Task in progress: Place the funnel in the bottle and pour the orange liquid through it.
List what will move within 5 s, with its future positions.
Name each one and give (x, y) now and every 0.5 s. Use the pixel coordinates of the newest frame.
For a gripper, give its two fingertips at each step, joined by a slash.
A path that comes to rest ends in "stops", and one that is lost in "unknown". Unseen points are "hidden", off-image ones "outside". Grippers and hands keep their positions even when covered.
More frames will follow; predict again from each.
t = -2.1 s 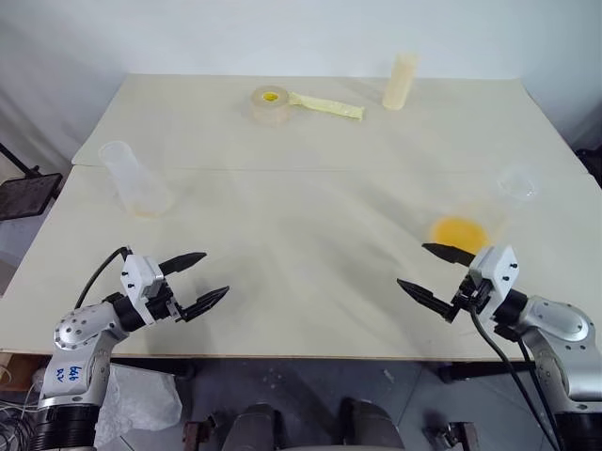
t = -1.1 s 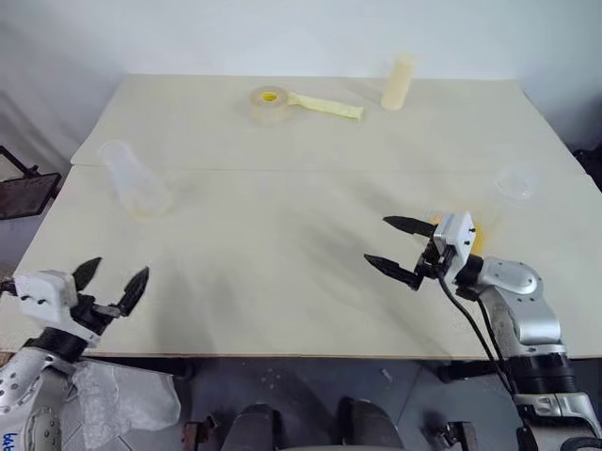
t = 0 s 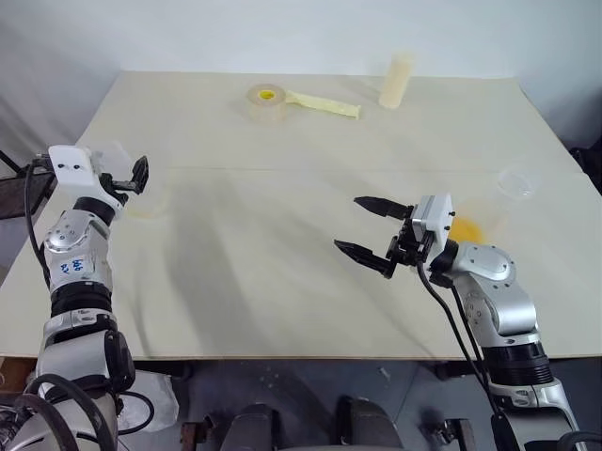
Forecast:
translucent plastic bottle: (134, 181) (191, 193) (261, 209) (317, 221) stops
left gripper: (100, 155)/(146, 155) (172, 163)/(207, 170) (260, 175)/(283, 191) (331, 189)/(344, 212) (310, 193)/(324, 220) (285, 199)/(301, 230) (248, 217)/(261, 253) (255, 204)/(265, 244) (248, 200)/(261, 240) (237, 197)/(254, 234) (197, 197)/(223, 227)
right gripper: (354, 199)/(333, 241) (364, 207)/(343, 249) (376, 216)/(356, 259) (388, 223)/(366, 267) (399, 226)/(376, 269) (419, 232)/(392, 271) (471, 249)/(433, 275) (542, 247)/(487, 261) (541, 233)/(487, 245) (531, 225)/(480, 237) (479, 231)/(438, 255)

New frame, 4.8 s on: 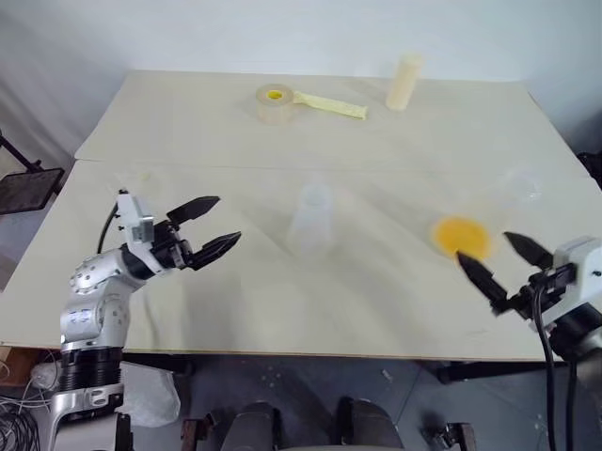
left gripper: (221, 197)/(242, 232) (160, 197)/(194, 219) (108, 190)/(153, 199) (91, 177)/(136, 180) (95, 175)/(141, 176) (108, 180)/(129, 180) (110, 182)/(126, 182) (97, 184)/(134, 182) (91, 185)/(129, 184) (103, 184)/(127, 182) (116, 183)/(125, 181)
right gripper: (502, 232)/(456, 251) (443, 229)/(411, 260) (389, 226)/(368, 267) (389, 228)/(367, 267) (393, 228)/(370, 268) (394, 227)/(371, 267) (394, 225)/(371, 265) (395, 221)/(371, 262) stops

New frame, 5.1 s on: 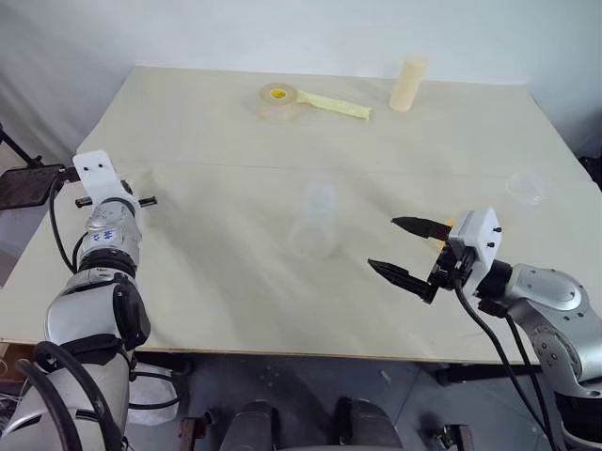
clear funnel: (128, 179) (156, 180) (191, 184) (227, 186) (246, 160) (277, 161) (295, 166) (303, 169) (305, 168) (307, 165) (277, 174)
left gripper: (119, 182)/(125, 180) (149, 185)/(155, 184) (188, 186)/(192, 188) (221, 191)/(224, 194) (237, 163)/(239, 167) (260, 163)/(262, 168) (275, 165)/(276, 170) (288, 161)/(287, 171) (302, 151)/(290, 183) (317, 141)/(294, 192) (340, 114)/(319, 174)
right gripper: (390, 220)/(367, 259) (395, 218)/(371, 258) (396, 217)/(373, 257) (398, 216)/(374, 256) (399, 214)/(375, 255) (397, 216)/(374, 256) (397, 216)/(372, 257) (398, 218)/(372, 257) (399, 216)/(372, 255) stops

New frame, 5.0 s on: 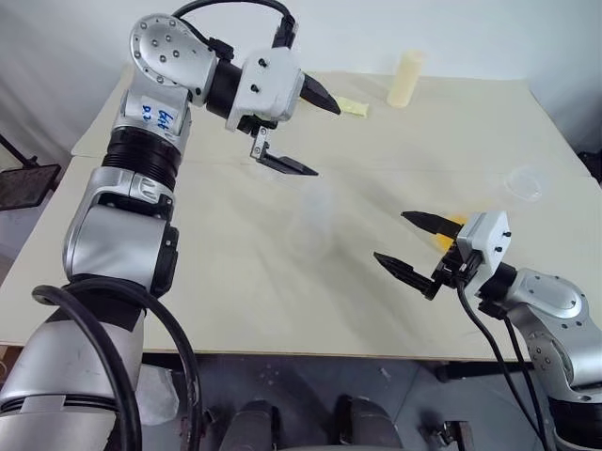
clear funnel: (277, 174) (249, 174) (228, 169) (217, 162) (214, 155) (211, 150) (212, 153) (216, 164) (218, 164) (228, 155) (222, 154)
left gripper: (340, 114)/(319, 174) (228, 102)/(254, 143) (182, 152)/(217, 175) (169, 160)/(208, 174) (171, 159)/(212, 168) (173, 160)/(214, 165) (172, 154)/(214, 158) (193, 172)/(227, 176) (212, 170)/(218, 172) (223, 159)/(228, 161) (218, 161)/(222, 163)
right gripper: (401, 213)/(373, 252) (406, 216)/(378, 254) (403, 213)/(377, 251) (402, 213)/(376, 251) (402, 210)/(376, 249) (403, 210)/(376, 248) (408, 210)/(381, 250) (419, 214)/(390, 256) (420, 213)/(390, 255) (420, 209)/(391, 250) (417, 212)/(389, 254)

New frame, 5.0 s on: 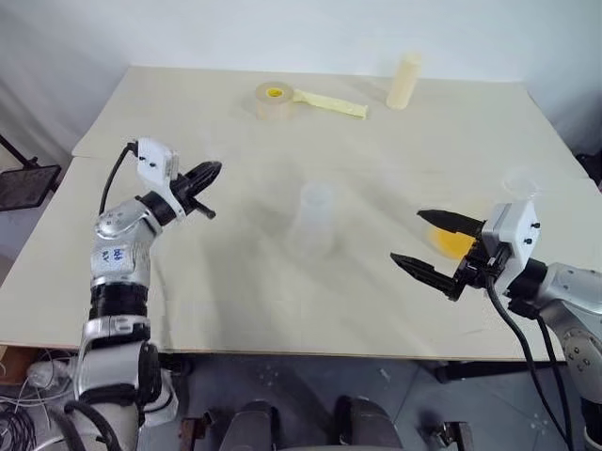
clear funnel: (222, 154) (214, 153) (251, 155) (284, 165) (298, 167) (304, 170) (312, 176) (315, 184) stops
left gripper: (218, 161)/(222, 163) (213, 164)/(217, 168) (243, 164)/(246, 169) (267, 170)/(268, 176) (279, 167)/(279, 172) (287, 167)/(286, 173) (300, 174)/(297, 180) (311, 166)/(298, 188) (308, 152)/(285, 197) (286, 172)/(274, 215) (265, 192)/(263, 233)
right gripper: (417, 212)/(389, 254) (411, 210)/(386, 250) (399, 212)/(378, 252) (394, 217)/(371, 256) (396, 222)/(371, 260) (398, 221)/(372, 259) (399, 221)/(373, 258) (399, 220)/(373, 258) (421, 220)/(390, 253) (475, 221)/(435, 245) (529, 221)/(480, 236)

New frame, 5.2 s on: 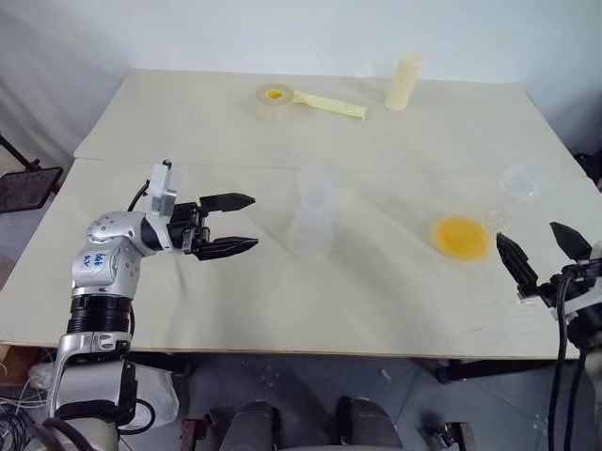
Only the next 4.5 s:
translucent plastic bottle: (312, 222) (312, 222) (312, 222) (309, 222) (306, 222) (303, 223) stops
clear flask with orange liquid: (487, 215) (488, 214) (486, 210) (451, 176) (409, 147) (375, 125) (372, 113) (368, 105) (366, 103) (363, 101)
left gripper: (256, 200)/(259, 241) (258, 197)/(262, 239) (257, 195)/(263, 237) (254, 189)/(261, 229) (256, 184)/(263, 224) (259, 181)/(265, 222) (257, 184)/(264, 224) (252, 189)/(259, 229) (247, 193)/(254, 232) (246, 192)/(255, 229)
right gripper: (550, 222)/(498, 233) (541, 198)/(493, 205) (530, 178)/(485, 183) (482, 134)/(441, 148) (405, 144)/(385, 131) (336, 168)/(340, 119) (330, 168)/(326, 122) (327, 167)/(319, 123) (325, 166)/(316, 124) (325, 166)/(314, 124)

